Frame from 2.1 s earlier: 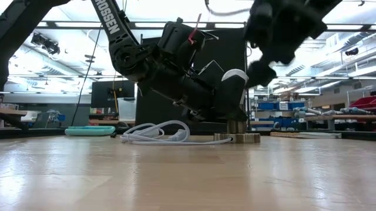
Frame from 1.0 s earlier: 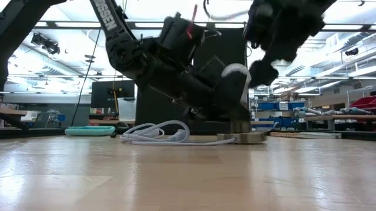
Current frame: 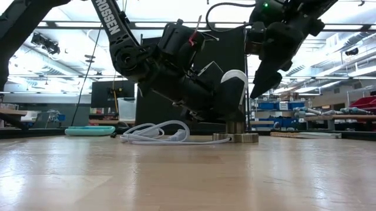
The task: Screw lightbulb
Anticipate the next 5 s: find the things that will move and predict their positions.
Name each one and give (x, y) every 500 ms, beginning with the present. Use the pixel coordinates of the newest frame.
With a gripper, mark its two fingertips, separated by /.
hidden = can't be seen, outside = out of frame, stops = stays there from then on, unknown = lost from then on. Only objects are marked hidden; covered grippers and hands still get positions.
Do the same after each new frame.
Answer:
robot's left gripper: (233, 124)/(245, 122) (232, 126)/(248, 123) (230, 128)/(246, 122) (222, 126)/(236, 119) (202, 121)/(215, 112) (199, 120)/(212, 109) (204, 88)/(215, 70) (211, 59)/(219, 34) (217, 37)/(222, 17) (190, 44)/(193, 26) (184, 57)/(188, 39)
robot's right gripper: (255, 82)/(251, 97) (255, 83)/(253, 98) (260, 84)/(258, 99) (258, 76)/(256, 92) (258, 69)/(255, 86) (264, 51)/(264, 75) (244, 22)/(252, 48) outside/(245, 29) outside/(247, 25) outside/(230, 7) outside/(206, 2)

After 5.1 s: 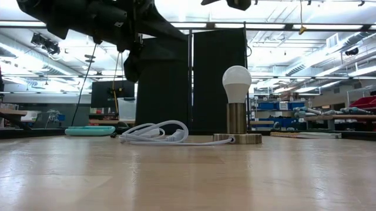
robot's left gripper: (184, 58)/(188, 39) (177, 73)/(181, 56) (173, 103)/(181, 89) (196, 95)/(205, 82) (195, 107)/(205, 98) (228, 120)/(244, 116) (233, 116)/(250, 113) (233, 118)/(246, 117) (234, 119)/(246, 117) (234, 119)/(246, 117) (231, 112)/(246, 109)
robot's right gripper: outside/(203, 3) (225, 14)/(237, 30) (251, 36)/(259, 43) (251, 33)/(256, 40) (256, 28)/(258, 37) (255, 28)/(256, 38) (262, 39)/(262, 50) (265, 46)/(264, 59) (262, 43)/(261, 56) (263, 44)/(265, 64) (254, 40)/(256, 61)

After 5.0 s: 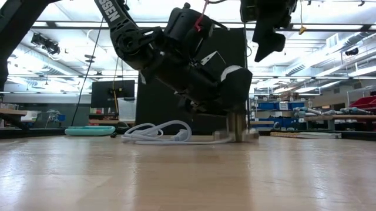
brass lamp base with white cord: (236, 123) (239, 124) (234, 124) (230, 124) stops
robot's left gripper: (231, 112)/(246, 109) (229, 113)/(249, 110) (204, 118)/(223, 113) (175, 106)/(190, 98) (191, 118)/(204, 114) (199, 112)/(211, 108) (206, 111)/(219, 107) (206, 118)/(218, 115) (205, 120)/(218, 117) (212, 120)/(224, 117) (215, 120)/(227, 116)
robot's right gripper: (254, 40)/(256, 61) (263, 45)/(263, 64) (267, 44)/(266, 64) (265, 44)/(266, 63) (265, 46)/(265, 65) (265, 47)/(266, 65) (265, 47)/(266, 65) (266, 45)/(267, 63) (267, 53)/(268, 69) (254, 52)/(259, 69) (256, 47)/(260, 66)

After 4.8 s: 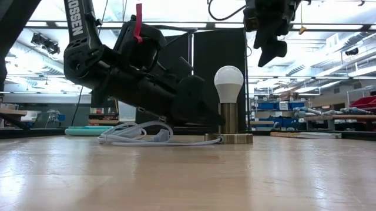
robot's left gripper: (214, 123)/(226, 120) (223, 122)/(237, 120) (233, 128)/(247, 127) (234, 128)/(245, 128) stops
robot's right gripper: (255, 47)/(259, 66) (254, 47)/(258, 65) (255, 46)/(259, 65) (267, 38)/(260, 59) (246, 60)/(244, 73) (233, 68)/(234, 79) (229, 83)/(231, 91) (225, 93)/(228, 97) (226, 100)/(229, 104) (225, 100)/(226, 104) (235, 98)/(224, 102)

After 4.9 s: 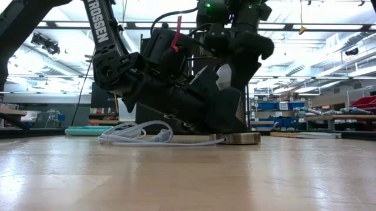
robot's right gripper: (232, 98)/(224, 103) (245, 99)/(225, 102) (242, 101)/(221, 101) (255, 83)/(228, 89) (245, 45)/(244, 68) (229, 64)/(241, 79) (223, 78)/(239, 92) (221, 84)/(236, 95) (221, 92)/(233, 102) (224, 97)/(231, 104) (227, 97)/(229, 104)

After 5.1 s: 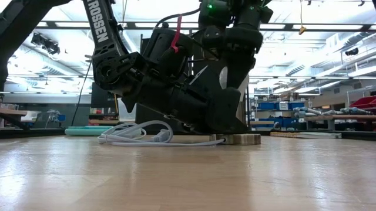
robot's right gripper: (230, 97)/(228, 104) (241, 98)/(225, 102) (240, 103)/(216, 100) (235, 96)/(212, 95) (252, 64)/(233, 75) (244, 59)/(253, 78) (230, 75)/(246, 85) (220, 91)/(237, 101) (220, 96)/(232, 106) (224, 96)/(231, 105) (232, 92)/(222, 99)

